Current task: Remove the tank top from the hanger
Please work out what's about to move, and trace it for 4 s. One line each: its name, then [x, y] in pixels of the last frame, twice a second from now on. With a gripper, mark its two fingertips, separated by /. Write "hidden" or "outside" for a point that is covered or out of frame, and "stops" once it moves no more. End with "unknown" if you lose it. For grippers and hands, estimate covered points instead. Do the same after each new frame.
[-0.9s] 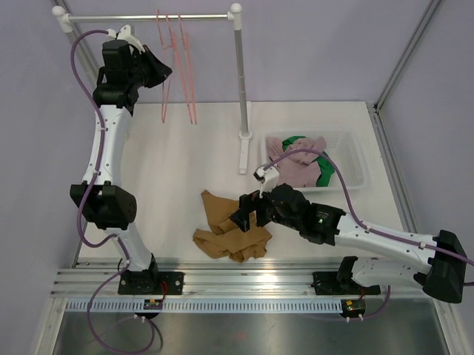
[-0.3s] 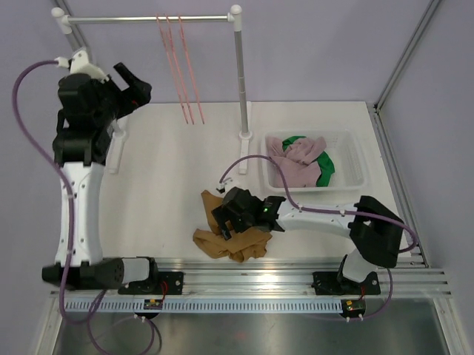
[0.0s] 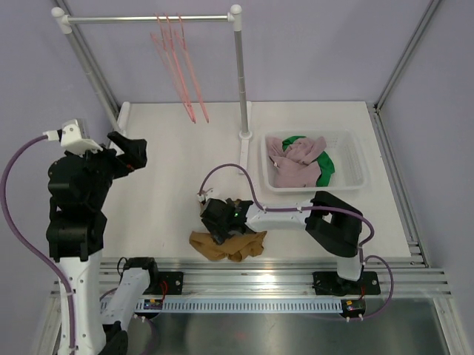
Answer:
brown tank top: [229, 235] [253, 189] [281, 152] [323, 154] [318, 164] stops
robot's left gripper: [116, 149]/[144, 140] [119, 184]/[147, 176] [120, 183]/[148, 176] [118, 183]/[146, 175] [114, 184]/[142, 174] [108, 186]/[137, 174] [107, 183]/[138, 173] [110, 199]/[141, 192] [109, 205]/[140, 197]
robot's right gripper: [221, 236]/[235, 224] [230, 211]/[230, 211] [297, 132]/[297, 132] [327, 144]/[327, 144] [319, 165]/[328, 168] [329, 134]/[356, 142] [345, 146]/[378, 153] [353, 185]/[386, 189] [351, 188]/[384, 191]

